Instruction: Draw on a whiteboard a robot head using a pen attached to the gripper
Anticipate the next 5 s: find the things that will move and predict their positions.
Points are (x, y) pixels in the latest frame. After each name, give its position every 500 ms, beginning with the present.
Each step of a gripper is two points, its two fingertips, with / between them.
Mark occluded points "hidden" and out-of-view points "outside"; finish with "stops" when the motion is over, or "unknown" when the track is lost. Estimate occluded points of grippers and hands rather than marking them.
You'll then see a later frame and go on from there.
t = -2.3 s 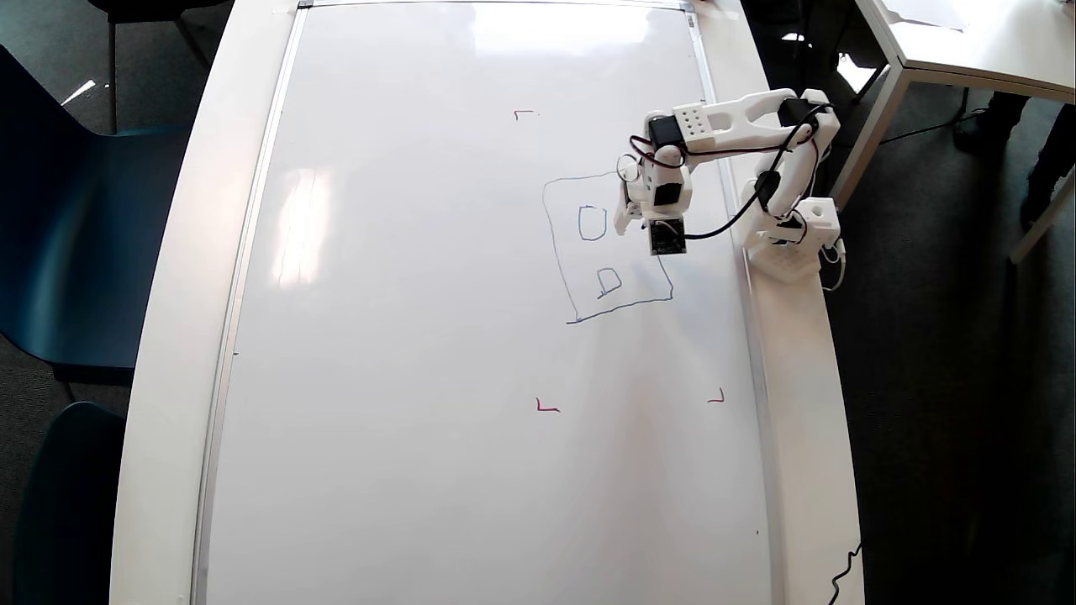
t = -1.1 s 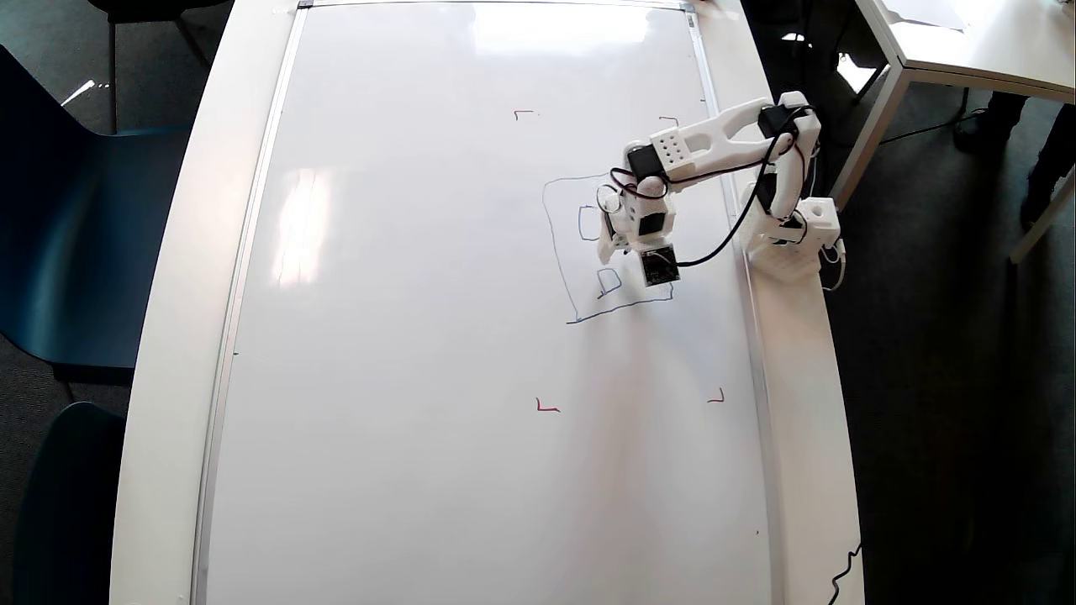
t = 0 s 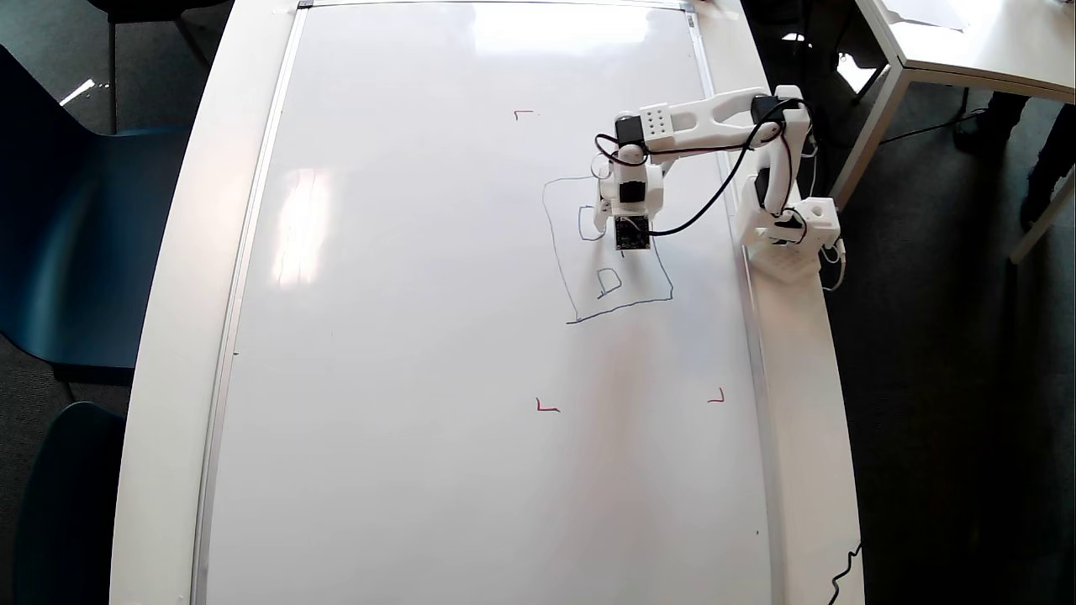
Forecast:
marker pen: (617, 212) (627, 222) (630, 232) (625, 234) (620, 211) (590, 210) (573, 224) (570, 237) (561, 243) (549, 244) (538, 242)
gripper: (623, 238)/(618, 219) (640, 249)/(633, 230) (631, 262)/(622, 243) (621, 264)/(612, 245) (621, 236)/(611, 215) (585, 235)/(578, 215) (573, 257)/(565, 237) (568, 266)/(559, 245) (558, 273)/(549, 253) (536, 278)/(527, 257) (534, 274)/(525, 254)

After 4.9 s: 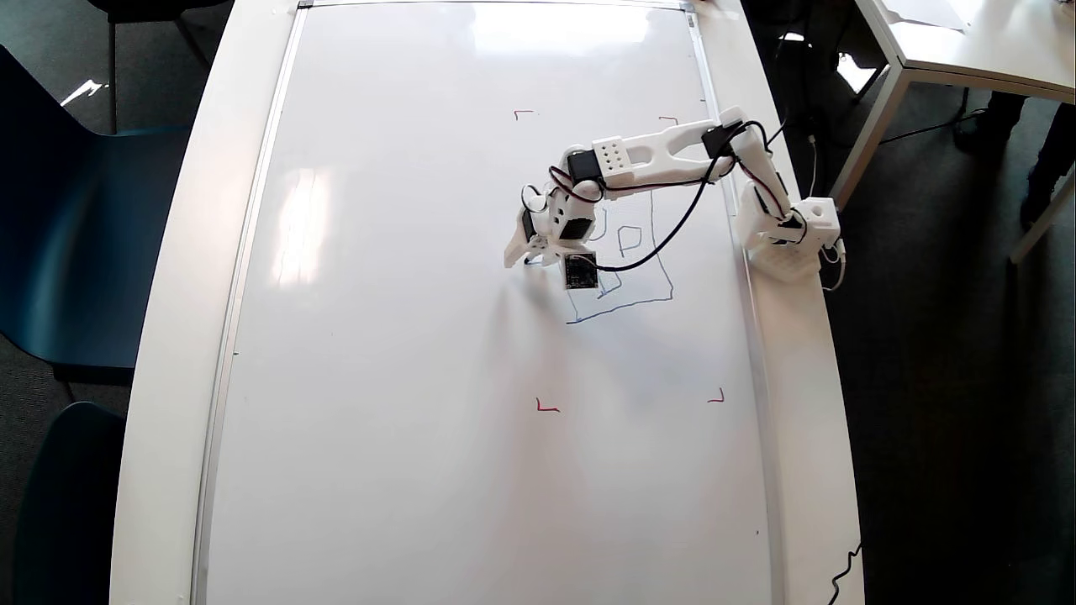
marker pen: (540, 245) (533, 227) (525, 235) (520, 252) (533, 267) (544, 252) (540, 244) (542, 230) (602, 217) (655, 197) (686, 179)
gripper: (533, 274)/(525, 254) (532, 254)/(526, 234) (518, 265)/(511, 245) (516, 285)/(507, 264) (534, 299)/(523, 279) (541, 279)/(533, 259) (536, 270)/(529, 249) (529, 257)/(521, 236) (594, 246)/(583, 225) (657, 230)/(645, 210) (679, 211)/(668, 191)

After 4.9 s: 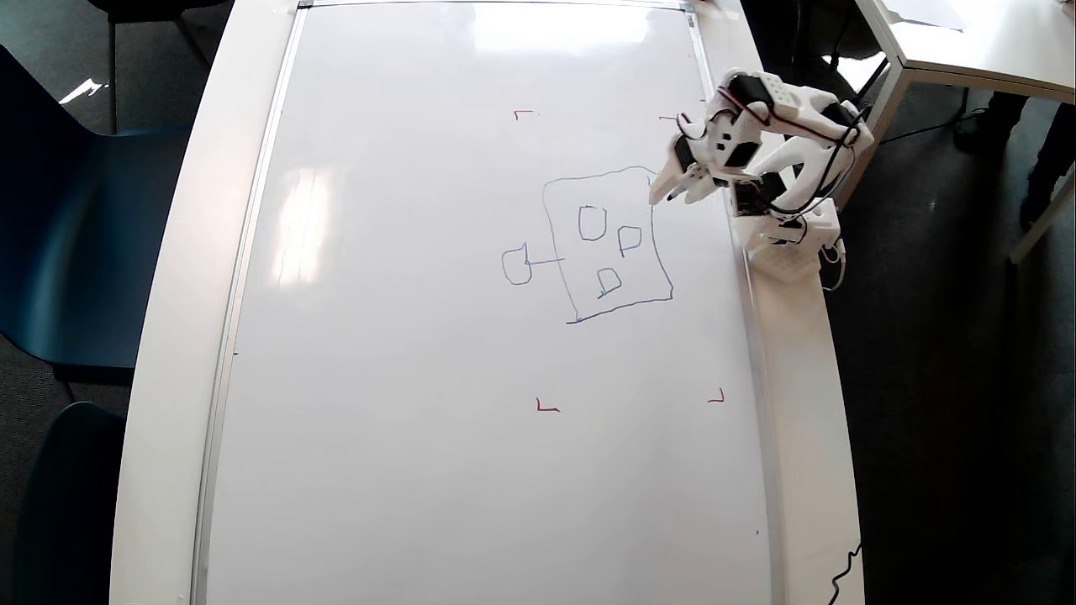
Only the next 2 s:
marker pen: (684, 185) (690, 163) (687, 143) (705, 104) (718, 88)
gripper: (673, 213)/(661, 193) (670, 192)/(660, 171) (681, 168)/(681, 167) (690, 115)/(690, 115) (724, 85)/(724, 84)

